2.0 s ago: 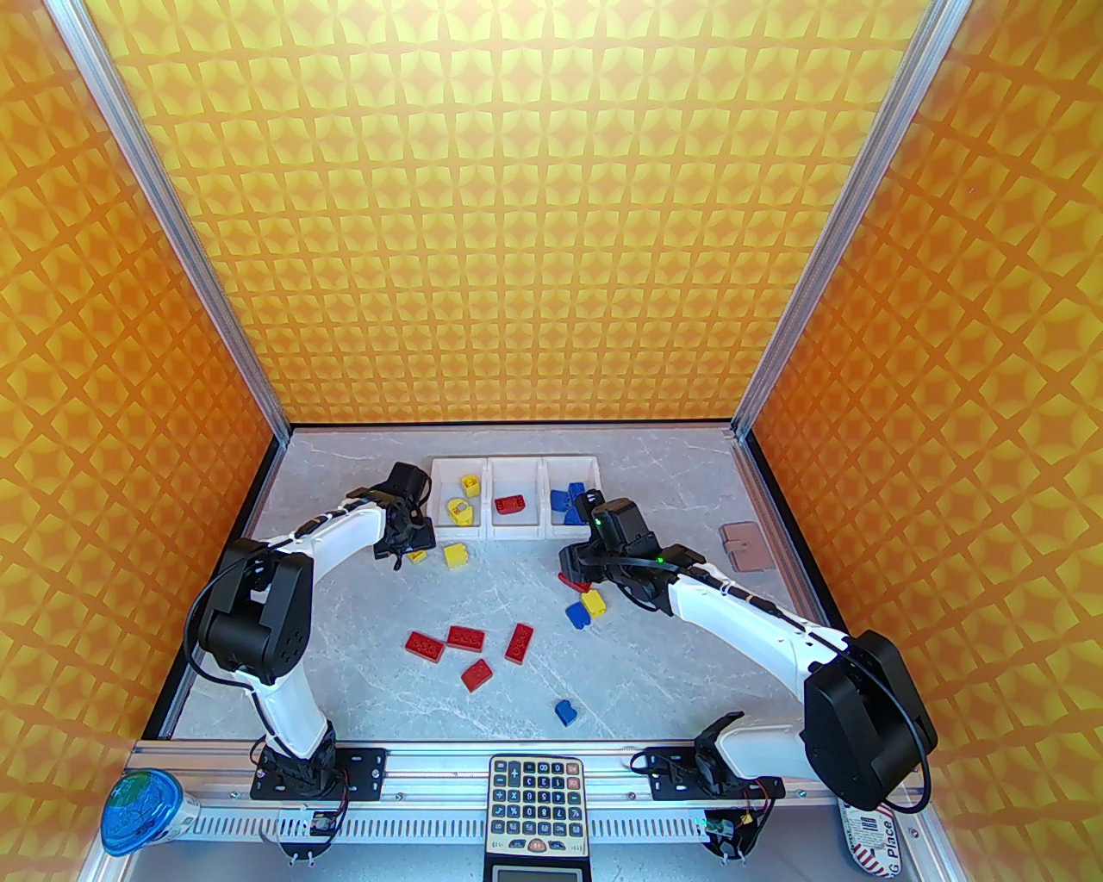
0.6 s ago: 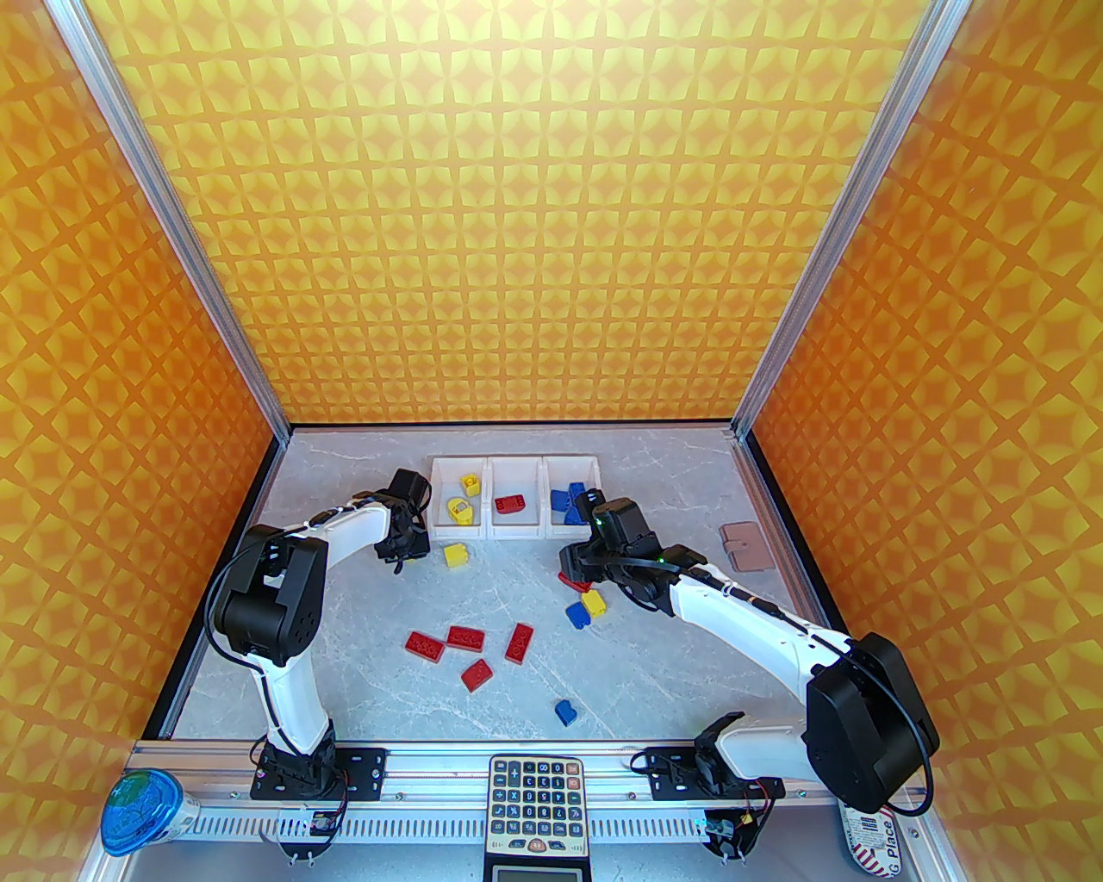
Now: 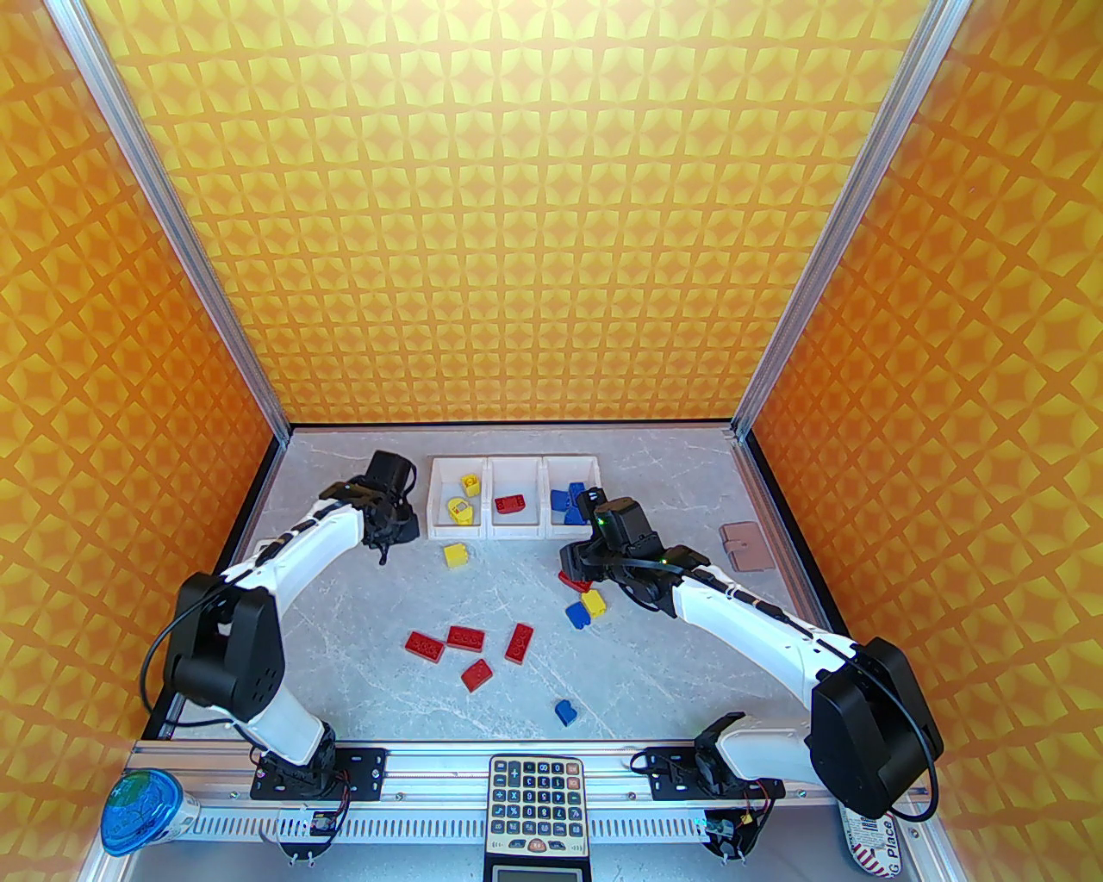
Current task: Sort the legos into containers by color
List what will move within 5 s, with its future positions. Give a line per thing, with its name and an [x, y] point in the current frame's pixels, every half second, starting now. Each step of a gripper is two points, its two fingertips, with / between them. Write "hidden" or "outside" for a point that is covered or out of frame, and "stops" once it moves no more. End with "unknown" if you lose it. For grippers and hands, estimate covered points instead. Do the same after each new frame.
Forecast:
blue lego brick: hidden hidden hidden hidden hidden hidden [641, 593] [641, 593] [636, 591] [631, 570] [602, 529]
left gripper: [412, 539]/[408, 524] [440, 502]/[438, 486] [459, 482]/[458, 463] [460, 513]/[459, 488] [461, 544]/[461, 517] [462, 555]/[462, 526] [461, 560]/[461, 530] [457, 565]/[457, 536] [455, 570]/[455, 539] stops
right gripper: [570, 577]/[565, 551] [570, 577]/[565, 551] [570, 577]/[565, 551] [579, 594]/[574, 568] [579, 615]/[574, 589] [585, 619]/[581, 593] [610, 603]/[607, 579] [627, 593]/[626, 572] [629, 591]/[629, 575] [622, 572]/[622, 556] [599, 522]/[597, 502]

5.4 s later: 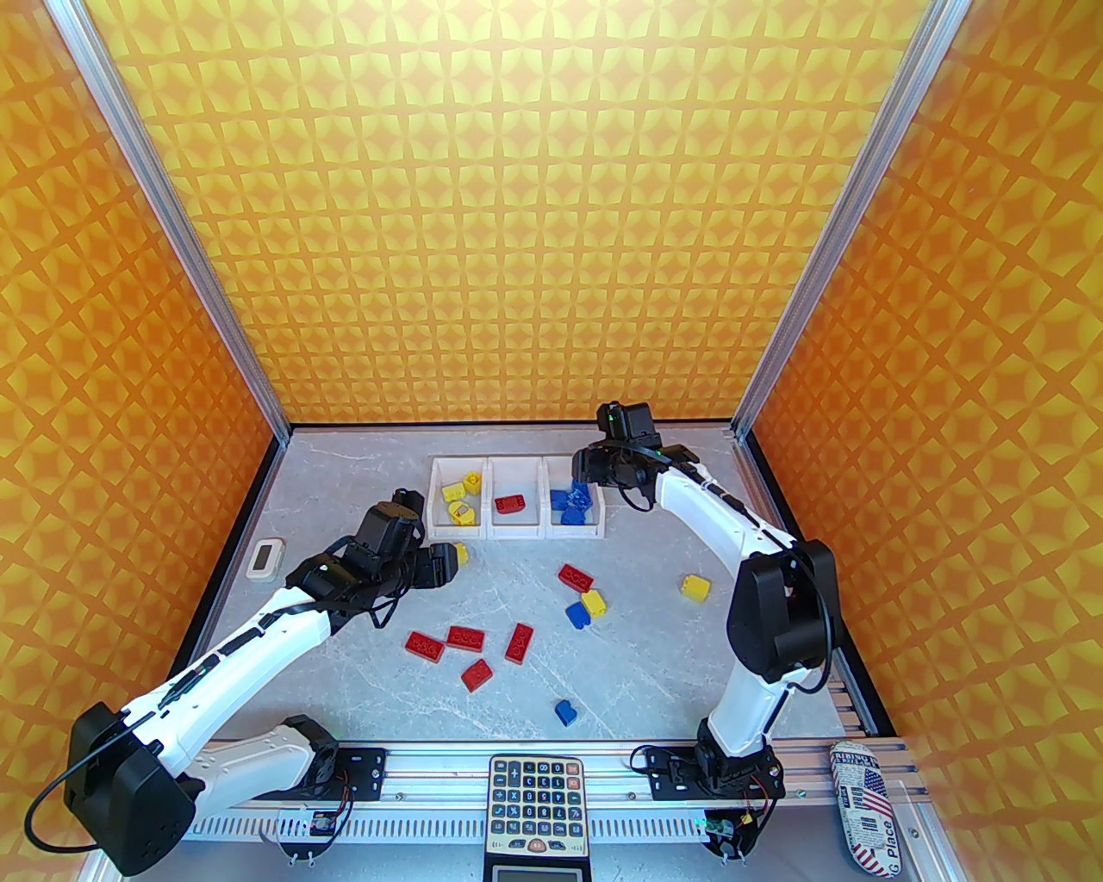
long red lego brick: [424, 646] [424, 646] [424, 646] hidden [424, 646] [427, 644] hidden hidden hidden hidden [521, 486]
left gripper: [452, 581]/[452, 549] [454, 611]/[447, 584] [457, 642]/[443, 618] [451, 651]/[435, 625] [443, 652]/[431, 628] [435, 650]/[436, 631] [460, 595]/[466, 579] [505, 505]/[511, 490] [507, 508]/[511, 489] [498, 533]/[500, 509] [486, 566]/[487, 539]
right gripper: [581, 482]/[577, 458] [574, 511]/[571, 486] [567, 539]/[564, 513] [566, 541]/[562, 515] [565, 540]/[562, 514] [566, 539]/[563, 513] [567, 540]/[564, 514] [567, 542]/[564, 516] [565, 548]/[561, 523] [562, 556]/[558, 531] [560, 573]/[556, 548]

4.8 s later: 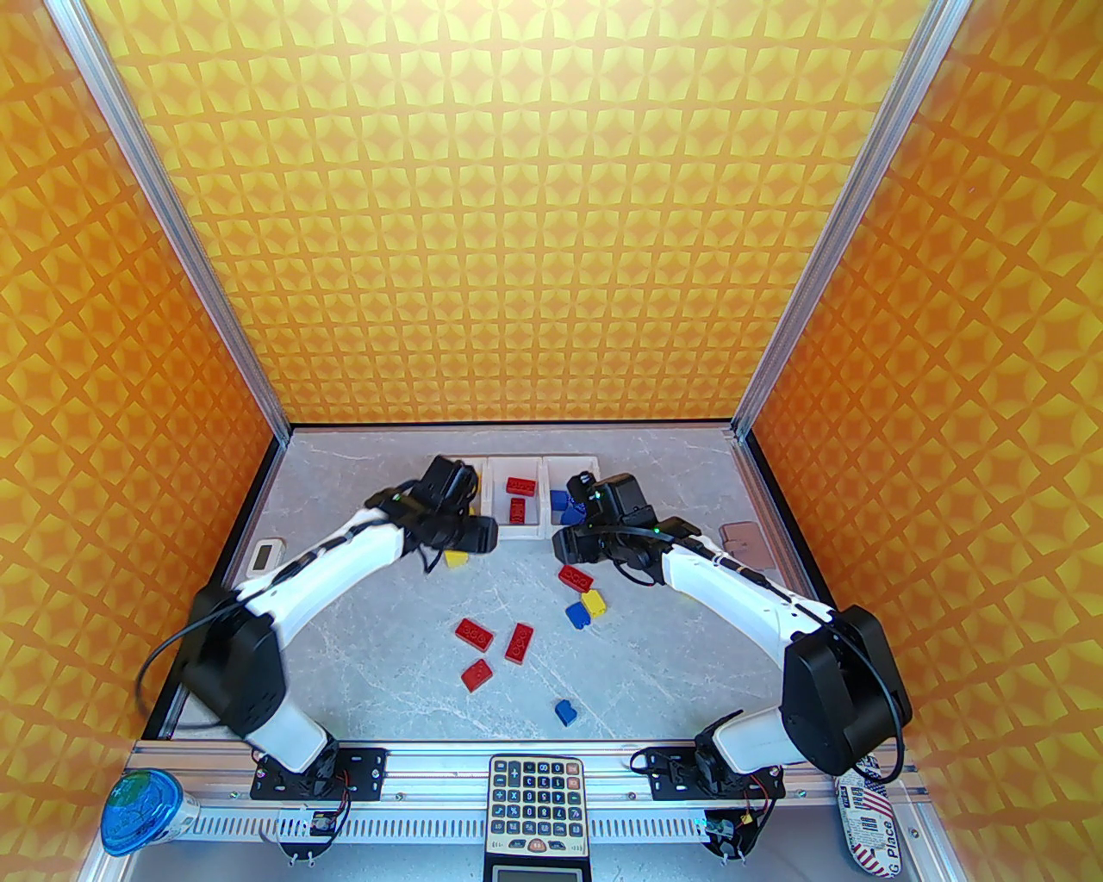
long red lego brick: [576, 577] [576, 577] hidden [569, 563] [551, 522] [527, 488] [517, 489] [522, 506] stops
left gripper: [493, 548]/[493, 522] [476, 594]/[477, 565] [476, 591]/[477, 562] [475, 590]/[476, 561] [473, 588]/[475, 559] [470, 590]/[472, 561] [475, 601]/[476, 571] [489, 622]/[489, 591] [499, 646]/[499, 617] [500, 651]/[500, 625] [494, 643]/[496, 621]
right gripper: [560, 560]/[557, 536] [560, 593]/[555, 567] [565, 594]/[562, 570] [566, 586]/[566, 565] [548, 544]/[551, 523] [523, 510]/[527, 490] [514, 507]/[515, 486] [522, 520]/[519, 496] [544, 549]/[541, 524] [556, 562]/[552, 537] [559, 564]/[556, 539]

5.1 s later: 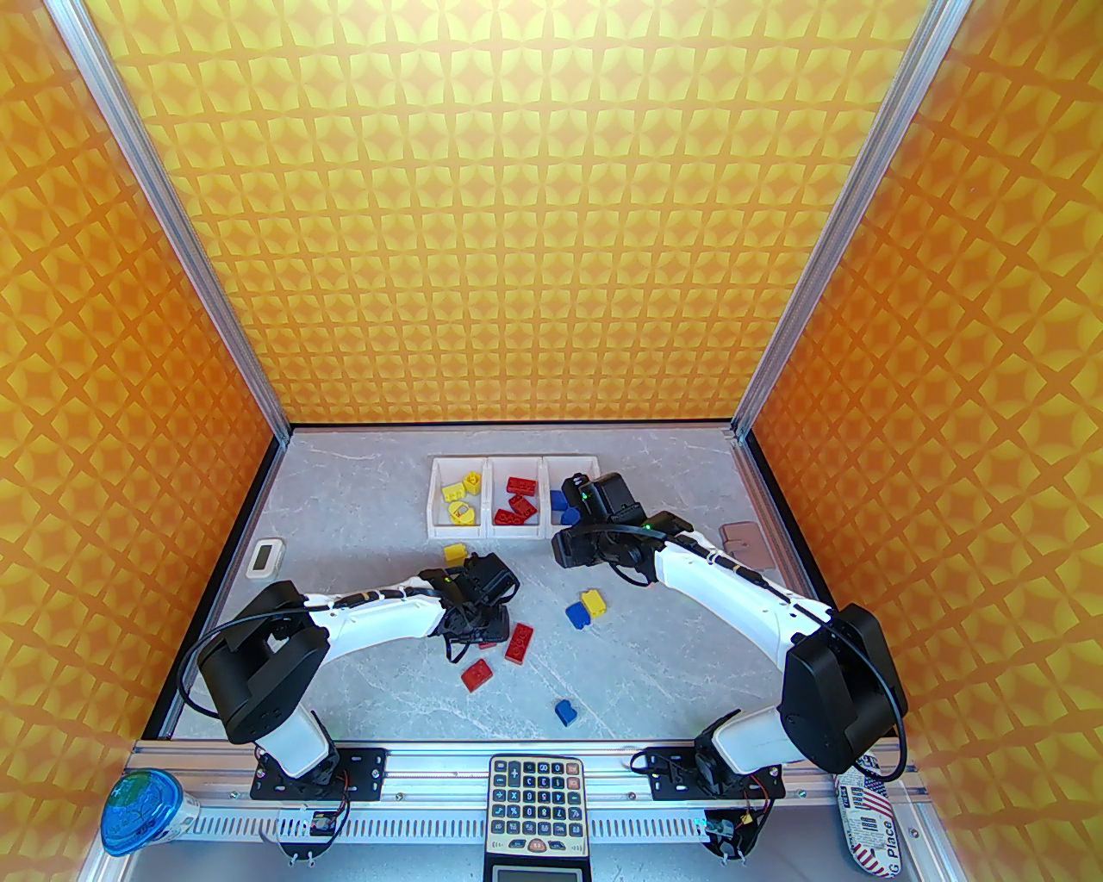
long red lego brick: [483, 634] [484, 622] hidden hidden [507, 498] [503, 499] stops
left gripper: [493, 641]/[495, 620] [492, 630]/[496, 611] [504, 562]/[509, 545] [513, 524]/[517, 505] [521, 496]/[523, 475] [507, 514]/[508, 489] [488, 544]/[488, 515] [484, 551]/[484, 522] [482, 554]/[482, 525] stops
right gripper: [560, 565]/[557, 539] [562, 566]/[558, 541] [566, 568]/[562, 542] [572, 573]/[568, 546] [578, 578]/[574, 550] [556, 610]/[552, 582] [526, 649]/[521, 621] [505, 669]/[500, 641] [497, 666]/[492, 639] [502, 661]/[495, 637] [506, 646]/[499, 627]

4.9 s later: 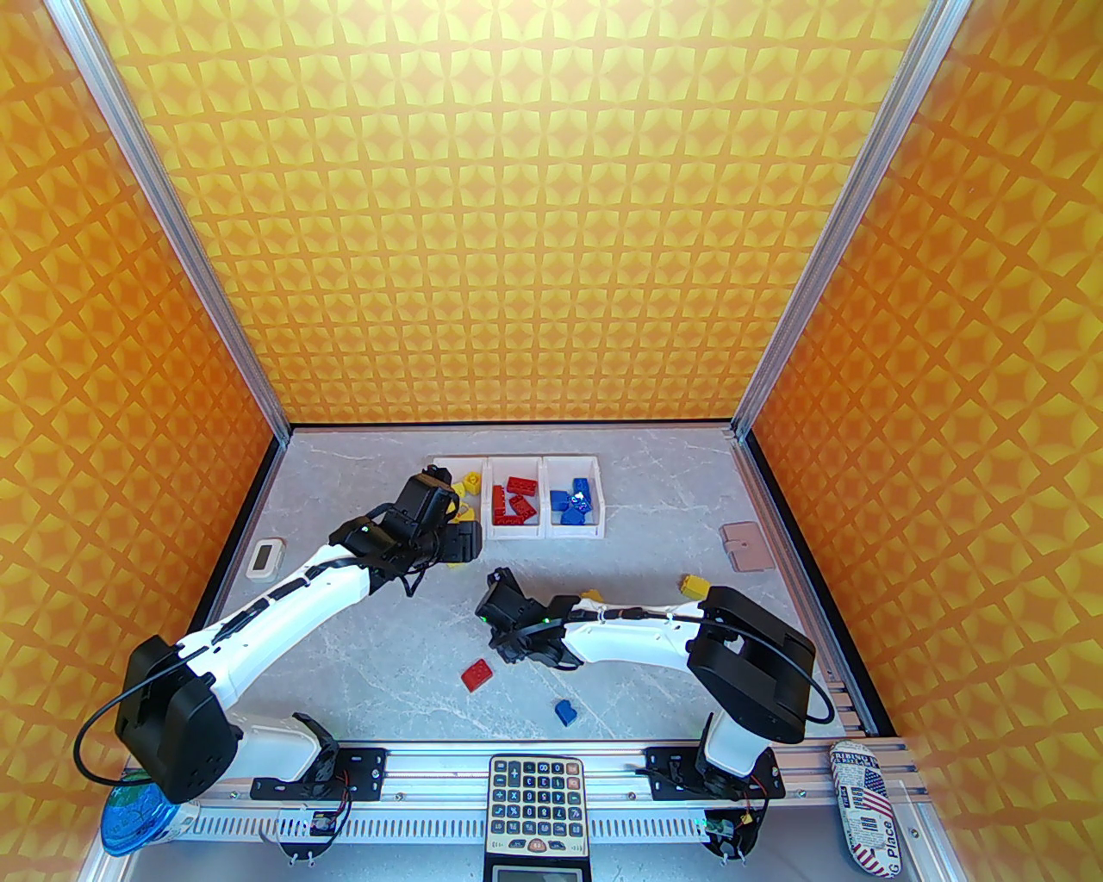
left gripper: [477, 556]/[477, 527] [470, 558]/[470, 527] [462, 579]/[462, 548] [459, 581]/[459, 549] [459, 581]/[459, 549] [468, 602]/[471, 572] [489, 655]/[497, 627] [503, 697]/[517, 672] [496, 696]/[511, 671] [482, 692]/[496, 671] [478, 676]/[490, 658]
right gripper: [507, 656]/[500, 637] [506, 602]/[497, 585] [517, 515]/[508, 498] [514, 496]/[505, 479] [510, 494]/[502, 475] [510, 504]/[502, 481] [524, 522]/[516, 499] [535, 538]/[528, 514] [537, 539]/[530, 515] [540, 541]/[533, 516] [546, 553]/[539, 528]

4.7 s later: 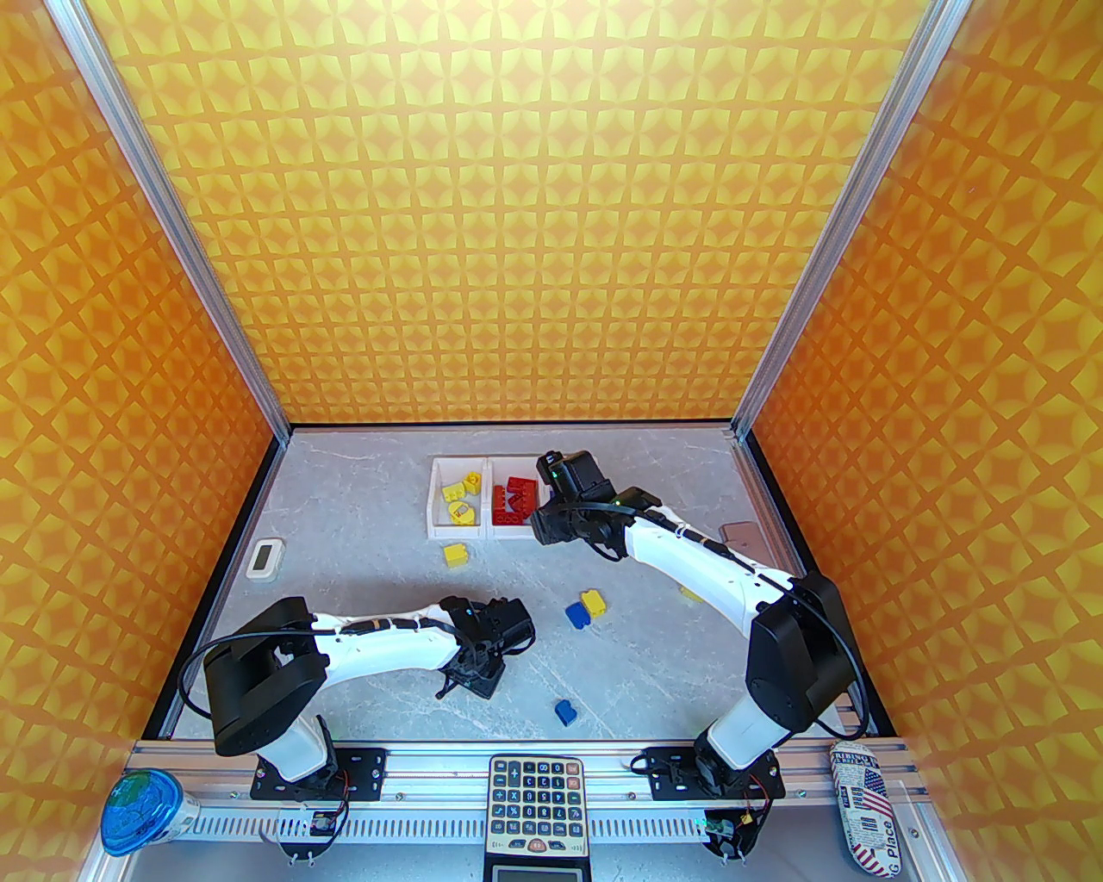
left gripper: [481, 691]/[495, 672] [476, 667]/[488, 649] [488, 577]/[496, 560] [502, 512]/[508, 496] [517, 490]/[524, 472] [518, 499]/[523, 474] [486, 541]/[489, 513] [469, 558]/[471, 529] [466, 568]/[468, 539] stops
right gripper: [541, 543]/[534, 517] [550, 560]/[543, 536] [553, 563]/[546, 538] [555, 564]/[548, 539] [555, 563]/[548, 537] [556, 565]/[549, 539] [564, 575]/[557, 549] [579, 608]/[574, 582] [582, 614]/[575, 589] [585, 615]/[580, 594] [574, 587]/[568, 567]

